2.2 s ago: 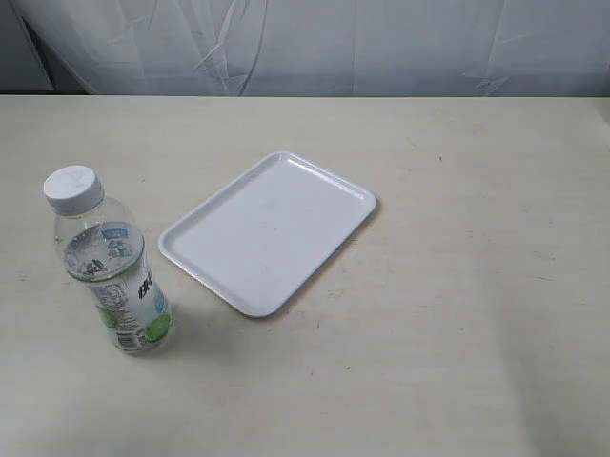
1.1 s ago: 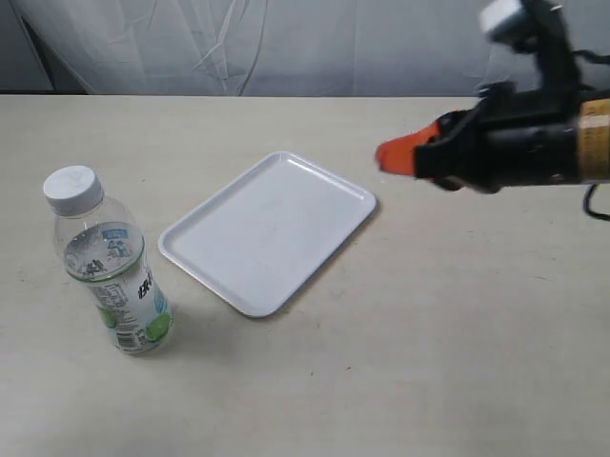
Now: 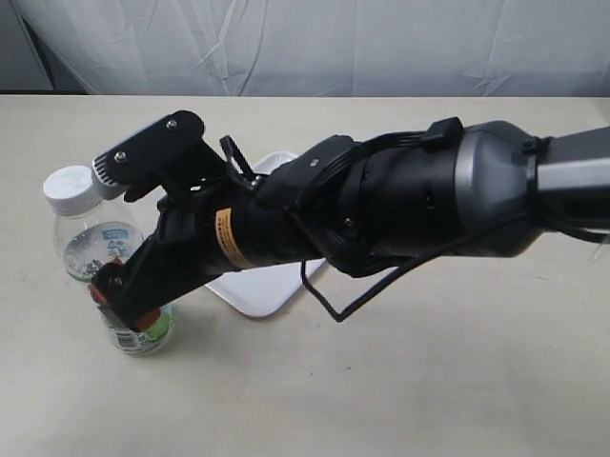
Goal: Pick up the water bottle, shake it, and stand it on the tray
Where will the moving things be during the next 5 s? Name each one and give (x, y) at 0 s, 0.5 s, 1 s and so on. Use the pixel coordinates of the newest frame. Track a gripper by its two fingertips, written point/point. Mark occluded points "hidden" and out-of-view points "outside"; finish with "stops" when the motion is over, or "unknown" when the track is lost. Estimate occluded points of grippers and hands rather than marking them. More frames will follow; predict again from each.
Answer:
clear water bottle with white cap: (111, 266) (111, 266) (111, 264) (102, 255) (174, 207) (311, 153) (339, 138) (375, 101) (402, 115) (428, 132) (427, 145)
robot's right gripper: (99, 294)/(177, 221) (82, 293)/(161, 225) (59, 295)/(139, 228) (66, 294)/(124, 246) (109, 218)/(178, 176) (303, 164)/(373, 134) (363, 154)/(438, 133) (331, 119)/(406, 103) (376, 177)/(450, 159) (373, 200)/(445, 173) (367, 165)/(441, 135)

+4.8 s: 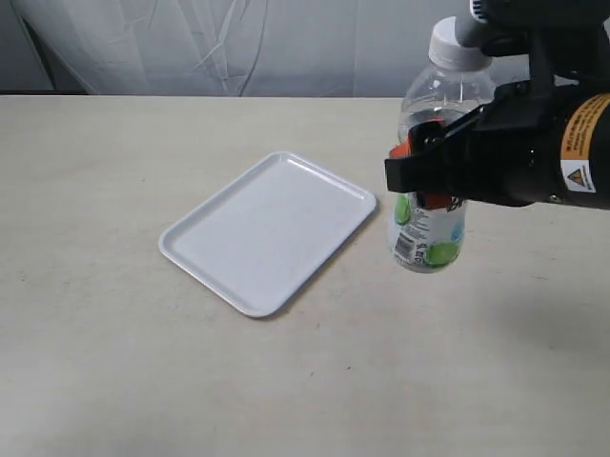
clear water bottle with white cap: (440, 151) (407, 136) (393, 136) (330, 145) (301, 143) (290, 162) (298, 167) (297, 167) (290, 165) (301, 160) (305, 163)
robot's right gripper: (391, 165)/(467, 146) (356, 174)/(428, 146) (368, 190)/(440, 173) (294, 161)/(358, 142) (271, 150)/(323, 137) (263, 168)/(310, 152) (273, 176)/(320, 157) (272, 176)/(319, 157) (261, 168)/(315, 148) (296, 181)/(351, 163) (319, 222)/(349, 207)

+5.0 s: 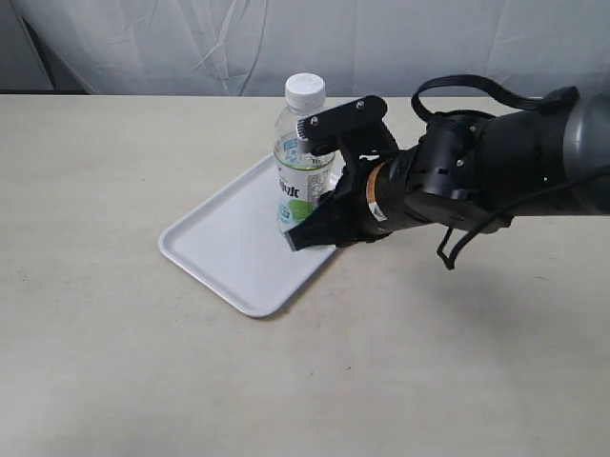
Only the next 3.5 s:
robot's right gripper: (319, 222)/(349, 207) (389, 210)/(389, 210) (571, 209)/(572, 209) outside outside outside stops

